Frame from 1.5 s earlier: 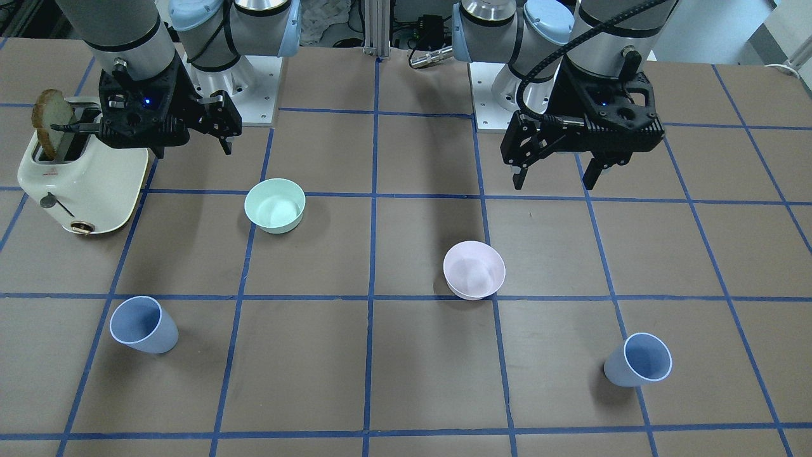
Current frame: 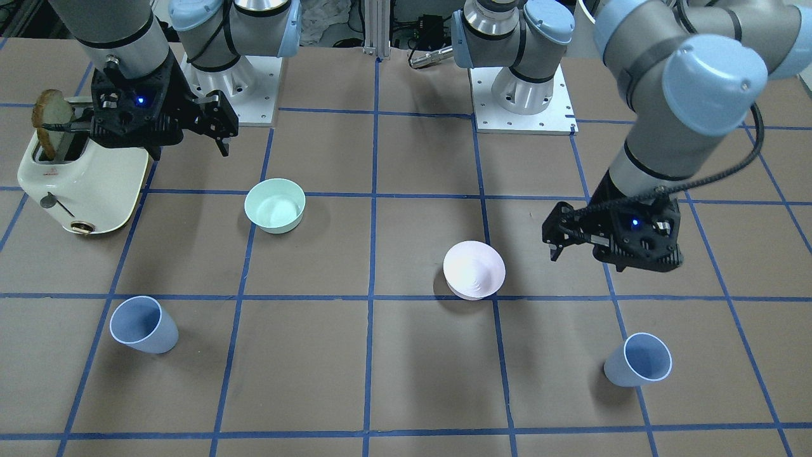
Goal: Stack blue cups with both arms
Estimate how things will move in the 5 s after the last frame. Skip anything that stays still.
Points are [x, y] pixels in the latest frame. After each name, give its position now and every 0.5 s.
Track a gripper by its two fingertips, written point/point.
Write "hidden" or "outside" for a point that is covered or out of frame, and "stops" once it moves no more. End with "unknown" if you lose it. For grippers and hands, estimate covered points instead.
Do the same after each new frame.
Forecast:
blue cup: [638, 361] [638, 361] [638, 361] [629, 363] [612, 368] [594, 373] [550, 376] [475, 377] [399, 378] [374, 378] [372, 378]
blue cup: [143, 325] [143, 325] [143, 325] [143, 325] [143, 325] [143, 325] [143, 325] [141, 324] [140, 323] [129, 316] [129, 309]
robot's left gripper: [613, 265]/[553, 256] [639, 320]/[583, 308] [642, 351]/[589, 338] [642, 362]/[596, 349] [626, 364]/[616, 362] [613, 371]/[611, 371] [526, 381]/[523, 381] [427, 392]/[424, 393] [363, 387]/[360, 387] [351, 383]/[348, 383] [356, 382]/[341, 384]
robot's right gripper: [226, 154]/[163, 158] [209, 187]/[147, 188] [157, 274]/[94, 275] [146, 327]/[83, 334] [144, 330]/[86, 335] [144, 327]/[88, 334] [149, 327]/[96, 333] [155, 330]/[113, 335] [135, 333]/[131, 333] [117, 326]/[114, 327] [113, 320]/[111, 320]

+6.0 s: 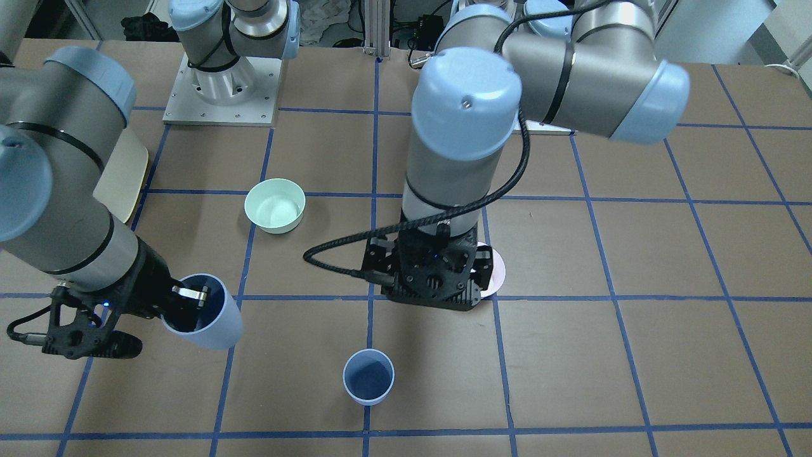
blue cup: [203, 311] [254, 326] [305, 340] [357, 355] [361, 357] [363, 360] [367, 367] stops
robot's left gripper: [451, 299]/[386, 291] [522, 216]/[459, 208] [546, 175]/[489, 168] [572, 165]/[513, 160] stops
robot's right gripper: [192, 323]/[189, 323] [271, 329]/[268, 329] [330, 346]/[327, 346] [338, 358]/[336, 358] [341, 360]/[338, 359] [342, 364]/[340, 363] [344, 367]/[340, 366] [357, 370]/[326, 363] [355, 358]/[310, 348] [323, 308]/[259, 299] [261, 226]/[195, 221]

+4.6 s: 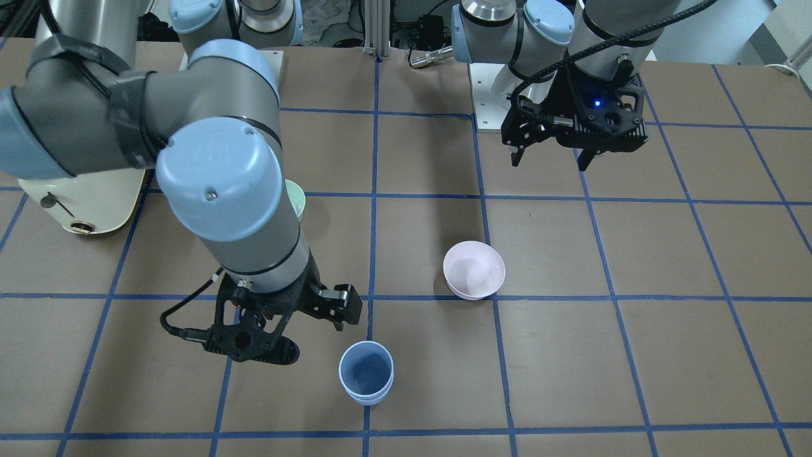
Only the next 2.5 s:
robot's right gripper: [312, 297]/[247, 289] [257, 212]/[191, 208] [256, 179]/[193, 175] [251, 173]/[186, 171] [243, 170]/[177, 171] [223, 169]/[156, 170]

